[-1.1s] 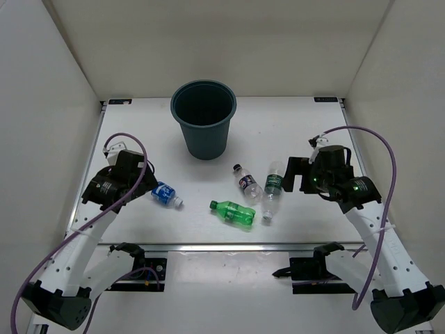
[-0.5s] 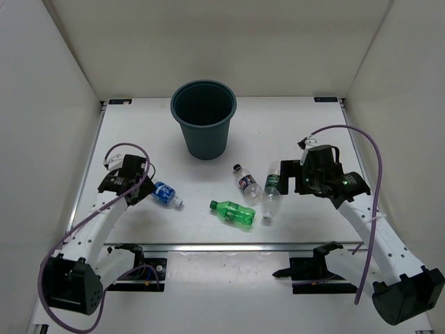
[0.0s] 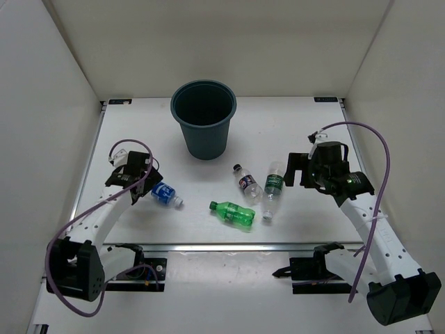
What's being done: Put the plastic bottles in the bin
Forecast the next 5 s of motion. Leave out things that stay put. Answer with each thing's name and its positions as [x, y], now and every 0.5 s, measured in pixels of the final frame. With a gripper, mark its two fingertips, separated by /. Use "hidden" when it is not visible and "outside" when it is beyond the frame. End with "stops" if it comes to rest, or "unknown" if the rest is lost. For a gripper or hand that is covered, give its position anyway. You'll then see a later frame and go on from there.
blue-label clear bottle: [163, 193] [162, 192] [181, 142] [214, 112] [204, 121] [191, 117] [193, 120] [198, 125] stops
green-label clear bottle: [273, 190] [273, 190] [273, 190] [273, 190] [274, 185] [278, 175] [239, 101] [207, 91] [204, 104] [202, 108] [202, 108]
robot's left gripper: [138, 195]/[156, 180] [148, 192]/[160, 183] [154, 96]/[171, 88] [182, 83]/[204, 79] [162, 94]/[188, 89] [140, 186]/[161, 177] [147, 199]/[169, 191] [155, 207]/[177, 201] [184, 200]/[204, 204] [230, 173]/[251, 174] [234, 180]/[254, 181]
robot's right gripper: [285, 178]/[311, 178] [286, 177]/[312, 179] [287, 180]/[312, 183] [283, 179]/[307, 182] [273, 181]/[297, 184] [274, 173]/[283, 174] [229, 68]/[244, 65] [191, 88]/[209, 78] [213, 97]/[238, 82] [299, 144]/[328, 147] [321, 161]/[351, 168]

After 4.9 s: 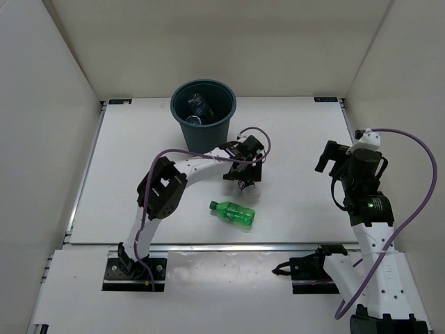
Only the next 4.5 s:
black-capped clear bottle: [248, 184] [250, 178] [211, 76] hidden [197, 108] stops
green plastic bottle: [234, 212] [234, 212] [234, 212] [234, 212] [234, 213] [231, 206] [212, 136] [206, 113] [211, 110] [212, 110]
robot's left gripper: [234, 179]/[255, 180] [243, 170]/[259, 172] [199, 58]/[217, 52] [196, 91]/[218, 85] [144, 127]/[169, 119] [122, 184]/[147, 176] [135, 199]/[158, 192] [142, 199]/[164, 192] [144, 188]/[167, 181] [144, 170]/[166, 162]
robot's right gripper: [322, 156]/[352, 163] [322, 164]/[351, 171] [296, 164]/[323, 164] [259, 181]/[281, 170] [235, 212]/[246, 192] [228, 219]/[232, 210] [206, 125]/[218, 112] [185, 96]/[205, 82] [251, 106]/[278, 100] [317, 178]/[344, 187]

